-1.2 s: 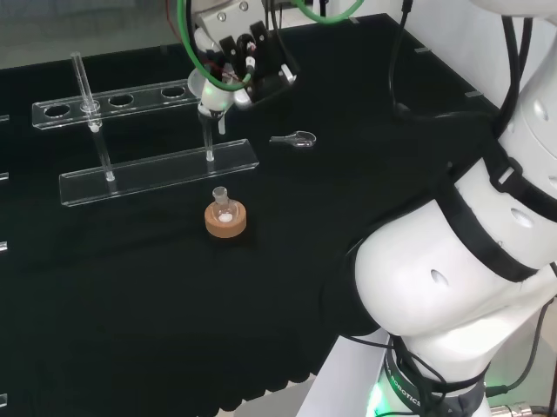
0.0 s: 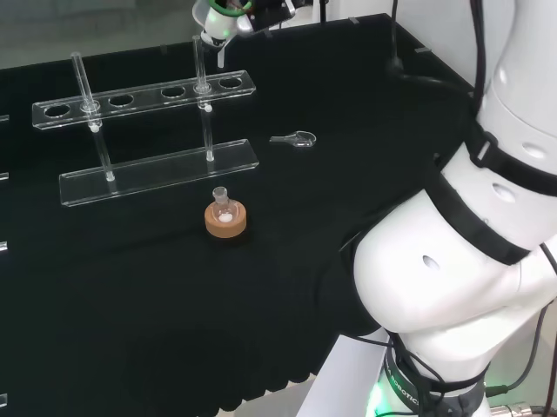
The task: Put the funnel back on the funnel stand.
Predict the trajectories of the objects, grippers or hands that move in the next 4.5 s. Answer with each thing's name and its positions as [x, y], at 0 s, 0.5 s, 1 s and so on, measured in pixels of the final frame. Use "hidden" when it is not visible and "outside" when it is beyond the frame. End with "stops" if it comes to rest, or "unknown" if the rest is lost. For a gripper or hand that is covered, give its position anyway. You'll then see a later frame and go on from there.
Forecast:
translucent plastic funnel: [215, 23] [219, 32] [224, 41] [228, 45] [229, 48] [230, 56] [230, 67] [230, 73] stops
robot's hand: [217, 23] [222, 19] [224, 40] [228, 46] [228, 46] [228, 56] [229, 64] [226, 67] [225, 60] [231, 32]

